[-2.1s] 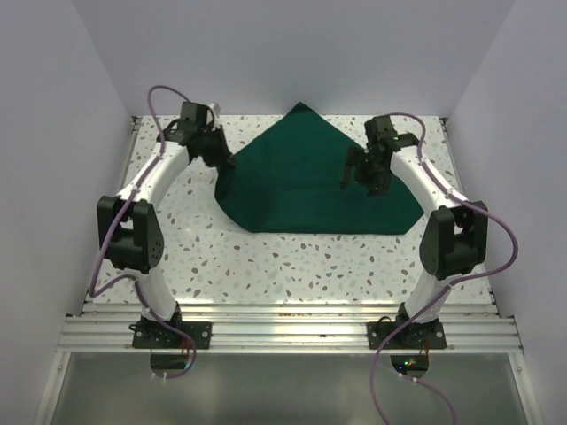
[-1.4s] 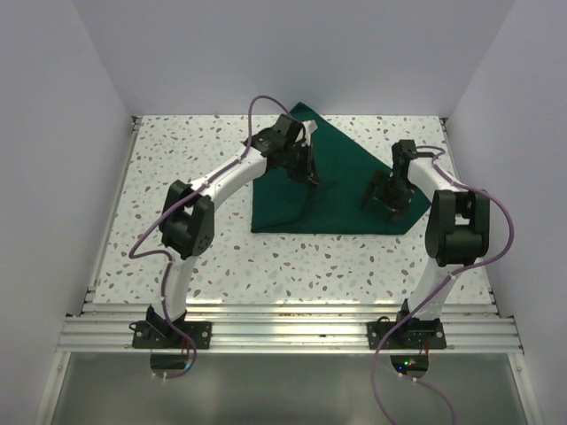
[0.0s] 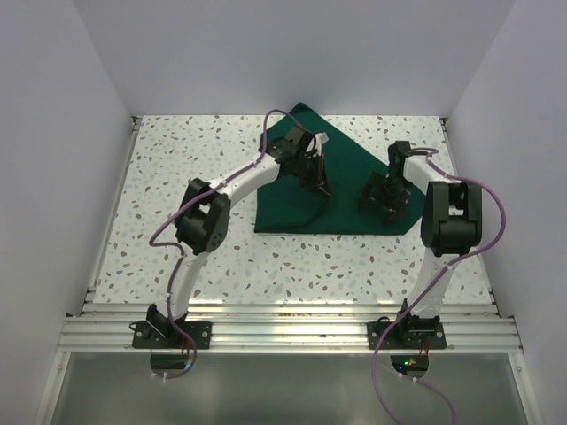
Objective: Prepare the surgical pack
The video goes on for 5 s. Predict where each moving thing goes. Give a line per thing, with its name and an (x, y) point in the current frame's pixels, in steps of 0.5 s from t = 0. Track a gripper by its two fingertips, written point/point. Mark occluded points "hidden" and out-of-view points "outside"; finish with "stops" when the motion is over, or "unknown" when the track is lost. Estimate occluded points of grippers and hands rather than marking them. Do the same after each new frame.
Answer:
dark green surgical drape: (326, 182) (327, 182) (327, 182) (327, 182) (327, 182) (327, 182) (327, 182) (325, 181) (315, 179) (301, 175) (299, 174)
robot's left gripper: (331, 194)/(331, 194) (338, 195)/(338, 195) (338, 204)/(340, 204) (327, 192)/(339, 191) (300, 187)/(306, 188) (273, 192)/(276, 192) (259, 192)/(261, 191) (247, 192)/(249, 191) (242, 200)/(244, 199) (247, 207)/(249, 206) (250, 207)/(252, 206)
robot's right gripper: (360, 210)/(382, 222) (360, 210)/(382, 222) (360, 209)/(382, 222) (370, 178)/(393, 191) (404, 180)/(423, 195) (415, 195)/(433, 210) (421, 189)/(435, 201) (419, 195)/(419, 195) (354, 148)/(354, 148) (291, 152)/(291, 152) (284, 149)/(284, 149)

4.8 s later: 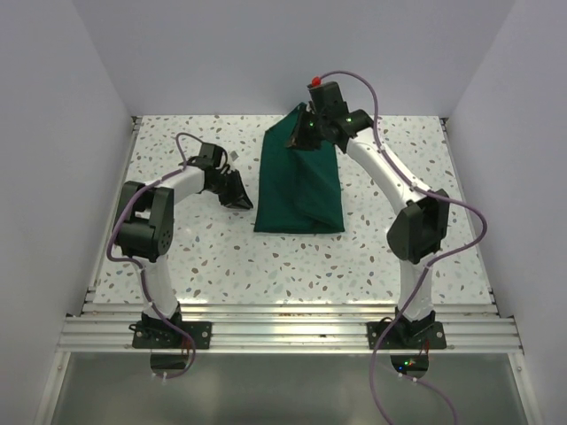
robot's left gripper: (250, 207)/(252, 206) (250, 209)/(252, 208) (250, 210)/(252, 208) (245, 211)/(253, 207) (245, 186)/(257, 179) (253, 186)/(263, 178) (260, 186)/(261, 186) (256, 190)/(259, 188) (251, 156)/(261, 150) (261, 159)/(267, 154) (256, 178)/(267, 172)
robot's right gripper: (287, 146)/(287, 146) (274, 161)/(274, 161) (264, 171)/(264, 171) (256, 174)/(266, 176) (312, 152)/(328, 159) (312, 149)/(320, 151) (312, 144)/(313, 144) (337, 137)/(340, 139) (326, 135)/(337, 142) (325, 136)/(337, 144) (311, 141)/(324, 149)

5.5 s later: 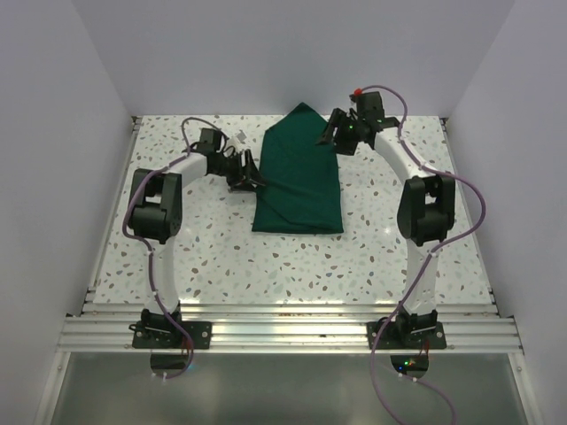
robot's left gripper: (256, 189)/(266, 184) (263, 182)/(263, 182) (256, 193)/(257, 192) (247, 197)/(255, 192) (245, 173)/(254, 168) (251, 162)/(259, 157) (263, 152)/(268, 147) (265, 152)/(269, 148) (266, 152)/(269, 148) (266, 152)/(271, 146) (271, 155)/(274, 152)
robot's right gripper: (317, 144)/(331, 151) (318, 146)/(332, 153) (315, 147)/(330, 154) (300, 157)/(306, 160) (308, 141)/(325, 146) (317, 139)/(338, 140) (317, 138)/(337, 137) (327, 137)/(341, 138) (335, 135)/(348, 136) (333, 133)/(353, 137) (321, 130)/(332, 136)

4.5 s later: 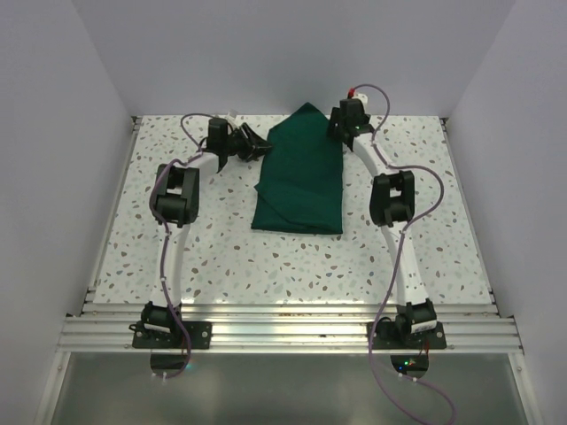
dark green surgical drape: (301, 174) (301, 174) (301, 174) (299, 177) (296, 187) (296, 189) (296, 189) (296, 189) (296, 190) (296, 192) (296, 197)
robot's left gripper: (266, 152)/(271, 146) (271, 155)/(274, 152) (282, 166)/(283, 164) (270, 181)/(271, 180) (263, 199)/(264, 198) (262, 184)/(263, 183) (260, 193)/(260, 192) (252, 153)/(258, 149) (255, 151)/(265, 147) (265, 151)/(267, 150) (264, 155)/(264, 155)
robot's right gripper: (333, 133)/(353, 137) (321, 130)/(332, 136) (322, 169)/(324, 171) (321, 174)/(322, 176) (319, 188)/(320, 189) (320, 182)/(322, 184) (325, 198)/(327, 200) (327, 143)/(339, 151) (325, 141)/(341, 149) (322, 143)/(326, 145) (320, 148)/(320, 148)

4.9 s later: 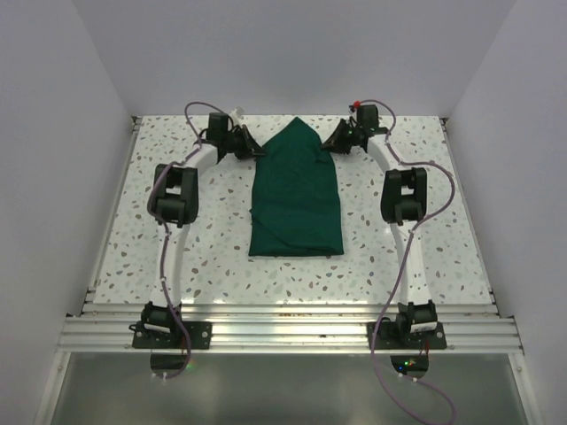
dark green surgical drape: (296, 195) (295, 207) (296, 232) (296, 239) (296, 241) (296, 241) (296, 241) (296, 241) (298, 243) (298, 250) (299, 252)
robot's left gripper: (265, 153)/(265, 153) (258, 166)/(258, 166) (255, 214)/(255, 214) (256, 242)/(258, 241) (255, 243)/(264, 243) (262, 217)/(273, 217) (281, 211)/(289, 209) (293, 213)/(293, 213) (299, 272)/(303, 275) (275, 225)/(275, 225) (274, 217)/(281, 217)
robot's right gripper: (321, 148)/(321, 148) (329, 153)/(329, 153) (339, 209)/(339, 209) (342, 229)/(342, 229) (334, 215)/(350, 222) (317, 192)/(334, 197) (317, 194)/(334, 199) (322, 207)/(339, 212) (327, 212)/(351, 220) (346, 235)/(367, 243) (350, 274)/(350, 274)

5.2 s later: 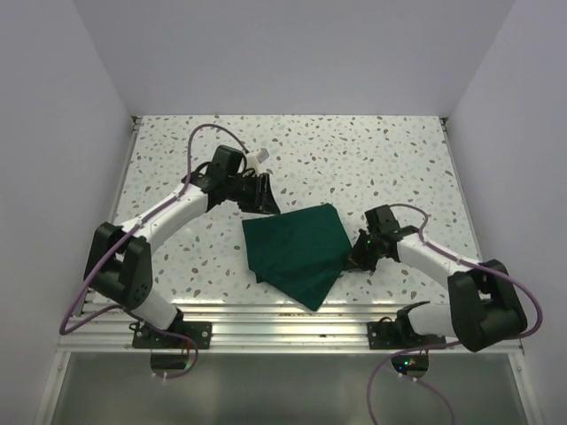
dark green surgical drape: (299, 252) (278, 230) (276, 227) (276, 227) (275, 226) (274, 226) (273, 226) (271, 226) (269, 226) (271, 229) (273, 231)
robot's left gripper: (271, 212)/(279, 212) (248, 209)/(265, 211) (265, 226)/(290, 237) (273, 231)/(294, 241) (270, 241)/(285, 249) (277, 244)/(277, 244) (284, 241)/(284, 241) (290, 236)/(290, 236) (286, 229)/(286, 229) (291, 234)/(291, 234) (293, 235)/(293, 235)
robot's right gripper: (343, 267)/(343, 267) (313, 225)/(313, 225) (340, 205)/(364, 219) (344, 235)/(369, 249) (343, 239)/(367, 253) (340, 235)/(363, 249) (315, 237)/(319, 241) (291, 224)/(292, 226) (273, 218)/(273, 219) (303, 204)/(304, 205) (277, 214)/(278, 215)

